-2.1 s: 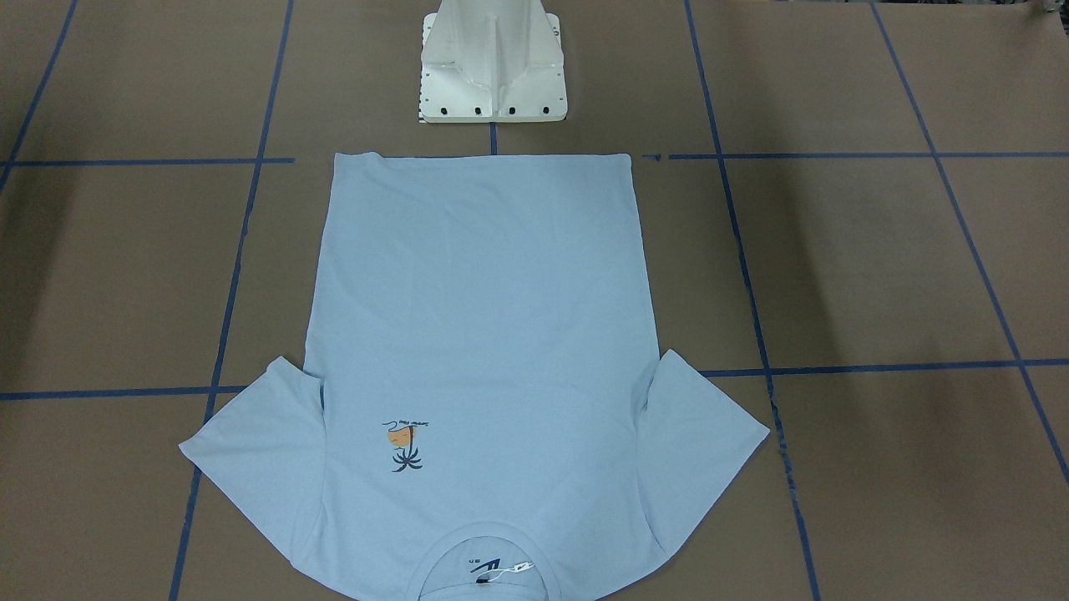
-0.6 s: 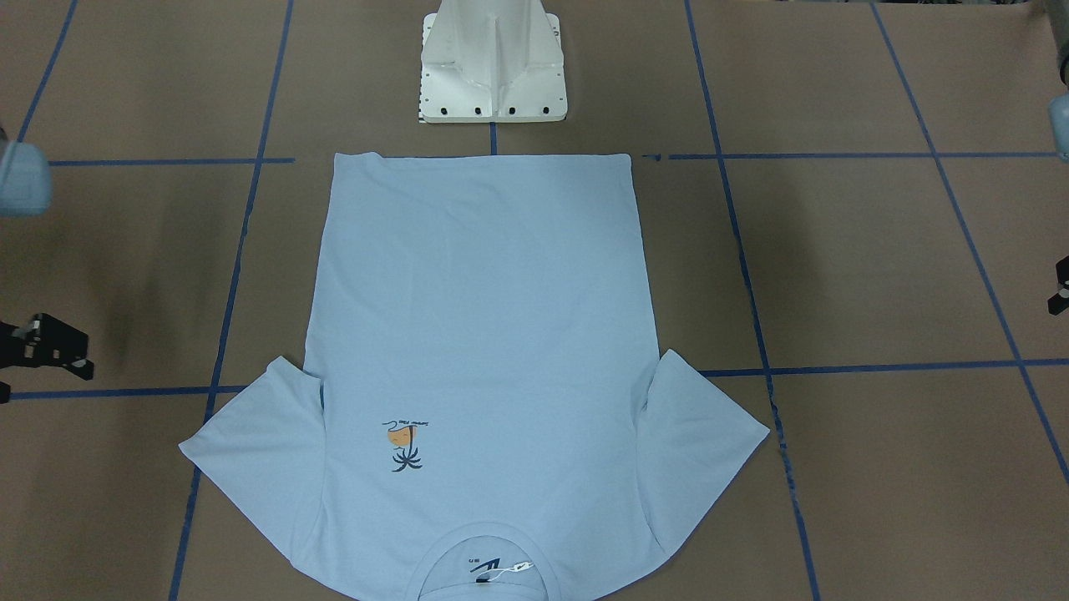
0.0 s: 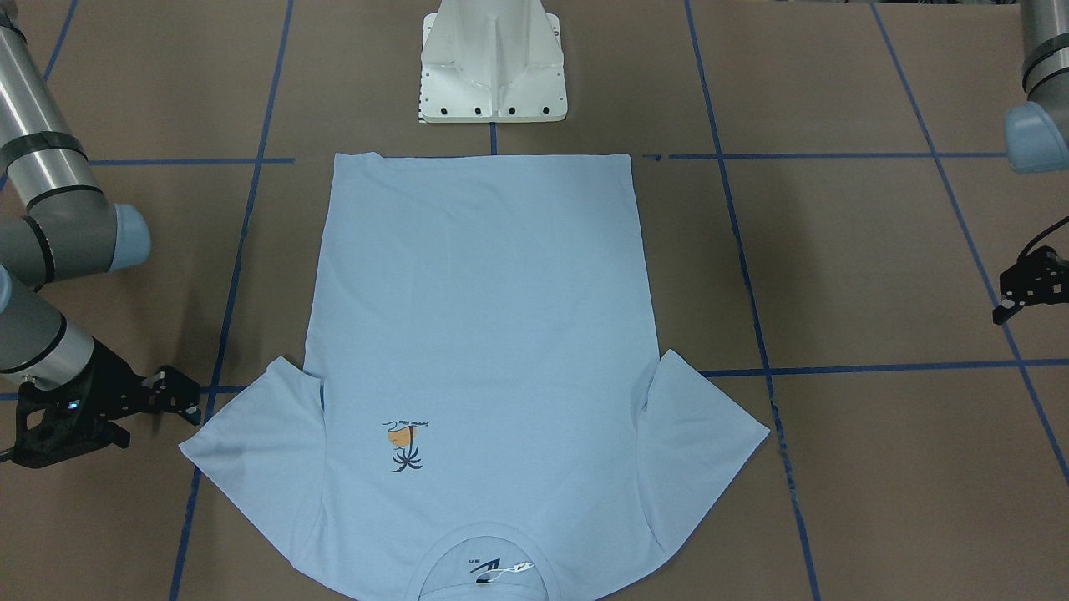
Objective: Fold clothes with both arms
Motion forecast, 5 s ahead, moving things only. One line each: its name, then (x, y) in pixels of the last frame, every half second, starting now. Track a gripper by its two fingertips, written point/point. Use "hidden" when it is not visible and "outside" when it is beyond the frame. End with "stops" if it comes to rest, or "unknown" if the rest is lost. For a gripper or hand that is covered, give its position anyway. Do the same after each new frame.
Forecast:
robot's left gripper: outside/(998, 321) outside/(996, 320) outside/(996, 320) outside/(996, 319) outside/(998, 319) outside/(1004, 320) outside/(1002, 324) (1039, 363)/(964, 340) (856, 361)/(796, 358) (776, 380)/(720, 384) (771, 413)/(717, 418)
robot's right gripper: (197, 418)/(132, 439) (214, 441)/(151, 460) (213, 446)/(170, 459) (204, 453)/(203, 454) (285, 439)/(284, 439) (408, 439)/(408, 439) (427, 474)/(404, 478) (443, 467)/(374, 476) (360, 409)/(285, 414) (267, 335)/(186, 343) (247, 316)/(164, 325)

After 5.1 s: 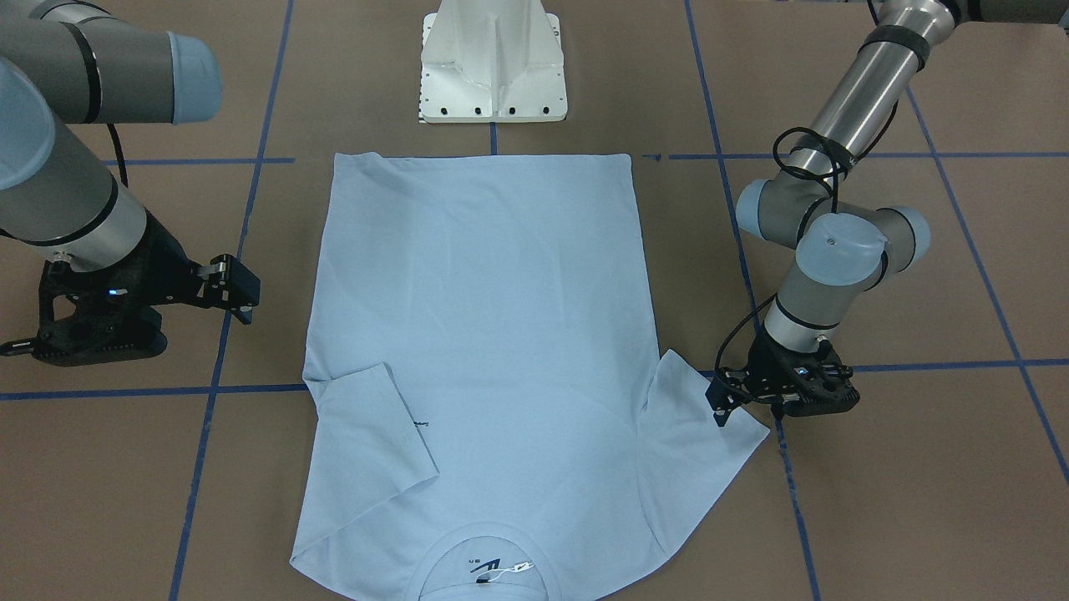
robot's left gripper: (772, 416)/(718, 421) (775, 424)/(726, 429) (768, 428)/(734, 432) (742, 436)/(741, 436) (698, 447)/(697, 447) (586, 459)/(585, 460) (583, 471)/(570, 474) (599, 428)/(539, 436) (643, 332)/(584, 331) (683, 239)/(622, 229) (676, 229)/(615, 218)
robot's right gripper: (247, 316)/(164, 325) (248, 316)/(165, 325) (248, 317)/(165, 326) (247, 319)/(164, 327) (246, 319)/(165, 327) (246, 318)/(164, 326) (249, 318)/(169, 327) (260, 309)/(187, 317) (329, 233)/(268, 234) (384, 180)/(332, 179) (374, 170)/(324, 167)

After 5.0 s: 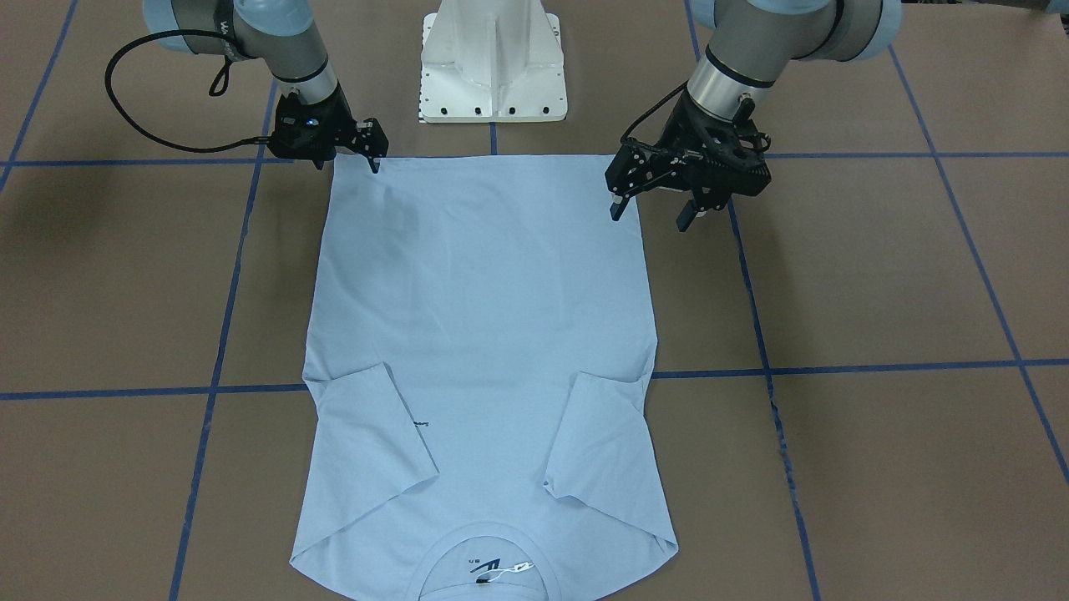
light blue T-shirt: (483, 387) (483, 387) (483, 387) (483, 387) (483, 387) (483, 387) (483, 387) (483, 387) (483, 387) (483, 387) (483, 357)
robot's left gripper: (677, 229)/(616, 218) (671, 225)/(609, 213) (670, 223)/(608, 209) (670, 223)/(608, 210) (648, 195)/(594, 190) (631, 153)/(584, 159) (643, 150)/(597, 161) (646, 155)/(603, 166) (642, 158)/(606, 168) (632, 163)/(614, 168) (617, 162)/(617, 162)
robot's right gripper: (375, 170)/(324, 167) (366, 167)/(320, 164) (356, 167)/(330, 164) (347, 165)/(346, 165) (357, 146)/(355, 146) (355, 145)/(354, 145) (356, 146)/(355, 146) (355, 147)/(354, 147) (354, 148)/(352, 148) stops

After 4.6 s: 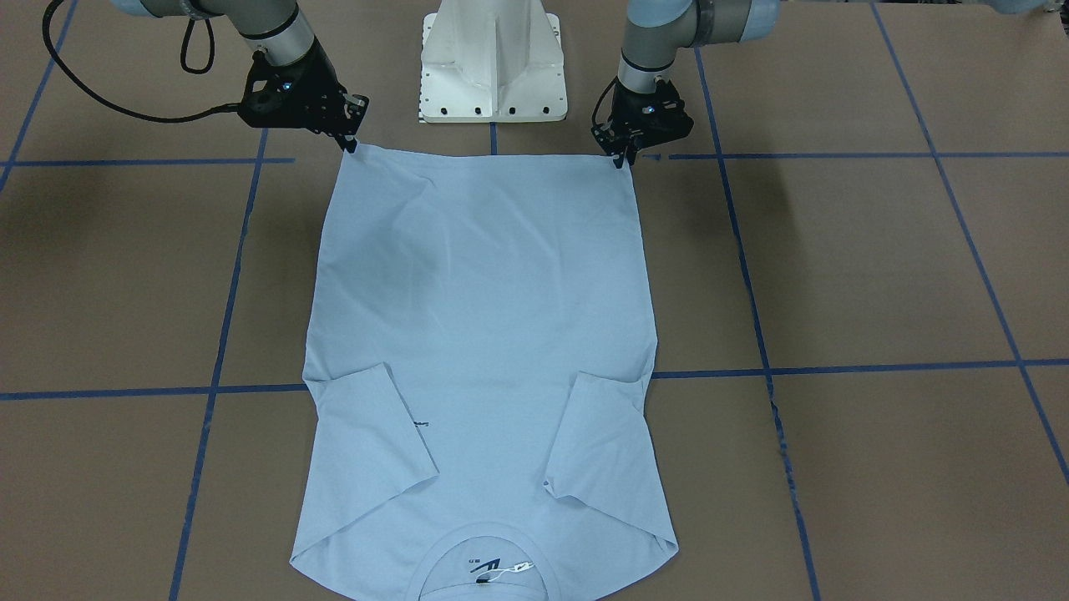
light blue T-shirt: (483, 387) (483, 353) (484, 319) (484, 286) (483, 258) (486, 259) (494, 297) (495, 314) (491, 322) stops
robot's left gripper: (630, 163)/(614, 167) (617, 161)/(616, 161) (614, 117)/(613, 117) (598, 39)/(597, 39) (597, 3)/(596, 3) (614, 47)/(612, 47) (634, 118)/(633, 118) (657, 213)/(656, 213) (681, 304)/(680, 305) (690, 318)/(689, 319) (673, 328)/(672, 328)
robot's right gripper: (352, 150)/(351, 150) (346, 151)/(345, 151) (338, 129)/(337, 129) (329, 56)/(328, 56) (321, 35)/(320, 35) (321, 112)/(320, 112) (314, 213)/(313, 213) (307, 292)/(306, 291) (310, 353)/(308, 352) (301, 376)/(300, 376) (313, 386)/(311, 386)

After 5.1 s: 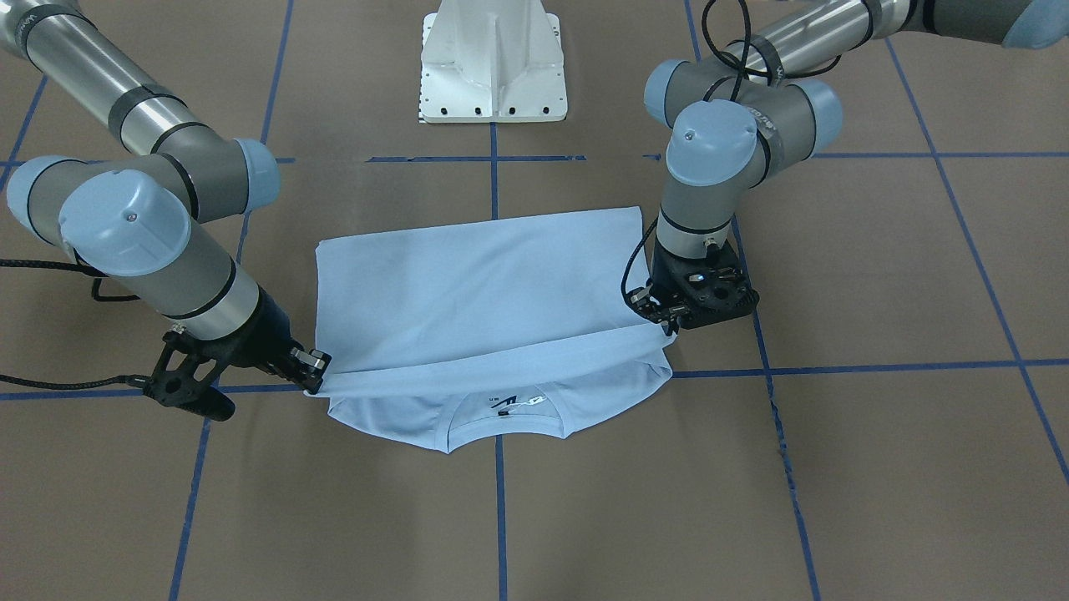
light blue T-shirt: (491, 324) (491, 324) (491, 324) (491, 324) (489, 321) (486, 319) (484, 316) (455, 280) (426, 243) (419, 234) (419, 234)
robot's left gripper: (670, 331)/(669, 331) (673, 333)/(662, 335) (689, 318)/(638, 328) (687, 302)/(626, 313) (687, 301)/(625, 312) (687, 301)/(626, 312) (686, 301)/(625, 311) (688, 301)/(627, 312) (690, 299)/(629, 309) (651, 246)/(595, 256) (597, 185)/(555, 207)
robot's right gripper: (316, 386)/(314, 385) (325, 385)/(313, 382) (332, 358)/(280, 349) (323, 263)/(271, 260) (347, 260)/(296, 258) (344, 258)/(321, 257) (327, 235)/(326, 235) (322, 143)/(321, 143) (336, 99)/(325, 100) (355, 114)/(309, 120) (347, 140)/(297, 148)

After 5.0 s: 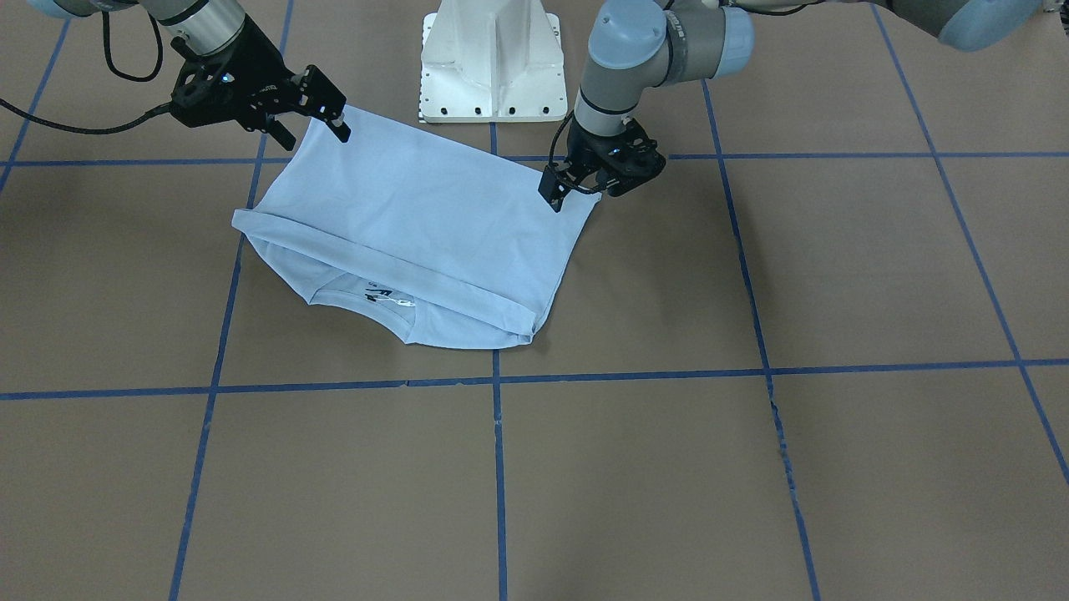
light blue T-shirt: (419, 234) (419, 234) (419, 234) (419, 234) (425, 237) (442, 248) (460, 272) (479, 305) (487, 329) (493, 347) (493, 347)
robot's left gripper: (598, 187)/(556, 208) (588, 170)/(552, 195) (595, 182)/(564, 205) (592, 191)/(575, 204) (585, 201)/(584, 202) (609, 238)/(609, 238) (623, 309)/(623, 309) (626, 390)/(626, 390) (608, 459)/(608, 459) (620, 486)/(611, 489) (653, 466)/(603, 481)
robot's right gripper: (347, 140)/(296, 148) (365, 147)/(314, 156) (370, 146)/(319, 156) (368, 152)/(318, 161) (368, 154)/(317, 162) (367, 154)/(316, 162) (364, 156)/(314, 164) (362, 165)/(312, 171) (362, 172)/(311, 177) (365, 177)/(314, 182) (362, 198)/(308, 205)

